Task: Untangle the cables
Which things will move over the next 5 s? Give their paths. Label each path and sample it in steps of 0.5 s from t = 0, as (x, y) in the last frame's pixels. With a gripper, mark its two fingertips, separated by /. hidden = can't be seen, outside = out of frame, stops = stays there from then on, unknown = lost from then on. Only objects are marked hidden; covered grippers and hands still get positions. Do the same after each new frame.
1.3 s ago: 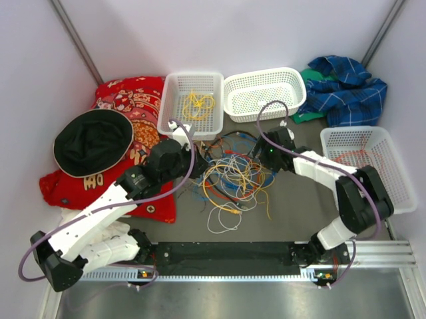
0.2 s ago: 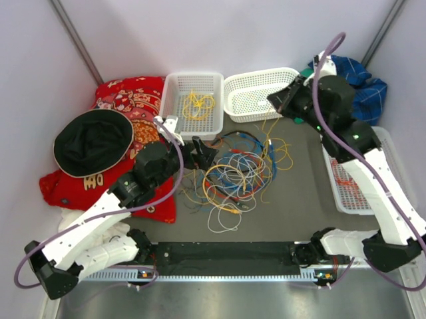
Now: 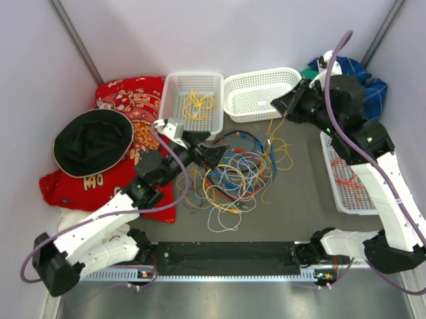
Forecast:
thin yellow cable: (270, 142) (269, 142) (269, 142) (269, 132) (225, 60) (191, 45) (196, 98) (199, 107) stops
thin yellow cable: (258, 181) (258, 181) (258, 181) (258, 181) (258, 181) (258, 181) (258, 181) (258, 181) (258, 181) (256, 181) (252, 158)
robot's left gripper: (211, 133)/(229, 143) (258, 132)/(267, 151) (280, 125)/(288, 141) (283, 134)/(283, 134) (240, 57)/(240, 57) (197, 46)/(197, 46) (185, 87)/(202, 79) (183, 85)/(204, 78) (201, 162)/(222, 162) (196, 173)/(215, 173) (207, 163)/(222, 164)
robot's right gripper: (273, 102)/(273, 102) (270, 112)/(270, 112) (270, 116)/(270, 116) (270, 114)/(288, 119) (313, 116)/(335, 121) (302, 134)/(326, 140) (287, 137)/(312, 142) (275, 150)/(299, 154) (256, 169)/(278, 173) (251, 178)/(251, 178) (252, 151)/(252, 151)

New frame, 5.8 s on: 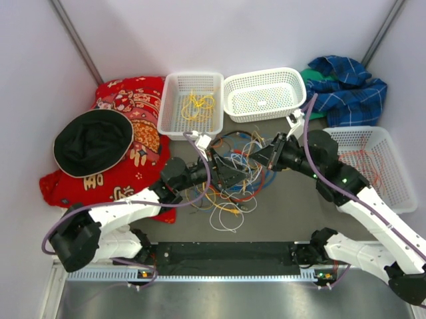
thin yellow cable: (251, 155) (245, 158) (234, 155) (227, 150) (226, 151) (241, 149) (254, 151) (255, 156) (254, 154) (236, 130) (213, 100)
robot's left gripper: (244, 167)/(250, 174) (262, 174)/(262, 174) (242, 159)/(242, 159) (237, 163)/(237, 163) (235, 166)/(235, 166) (212, 158)/(232, 168) (198, 147)/(221, 153) (224, 137)/(244, 148) (236, 123)/(249, 131) (237, 99)/(237, 99) (204, 43)/(204, 43)
robot's right gripper: (250, 155)/(250, 155) (245, 155)/(251, 156) (263, 144)/(281, 144) (241, 140)/(251, 143) (229, 144)/(232, 146) (243, 142)/(243, 142) (262, 146)/(262, 146) (263, 150)/(263, 150) (262, 152)/(262, 152) (263, 154)/(281, 149) (273, 154)/(294, 152)

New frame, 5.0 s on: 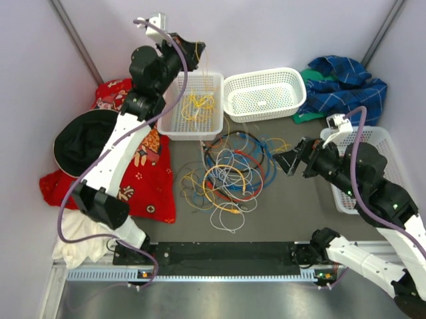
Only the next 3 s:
thin yellow cable: (213, 100) (221, 103) (214, 79) (210, 84) (207, 88) (204, 91) (202, 102)
robot's left gripper: (203, 44)/(203, 44) (219, 47)/(219, 47) (212, 33)/(212, 33) (207, 47)/(207, 47) (199, 83)/(199, 83) (201, 90)/(201, 90) (189, 88)/(189, 88)
robot's right gripper: (273, 154)/(294, 151) (248, 149)/(268, 146) (226, 141)/(245, 139) (224, 114)/(224, 114) (257, 73)/(257, 73) (232, 97)/(232, 97) (212, 93)/(212, 93)

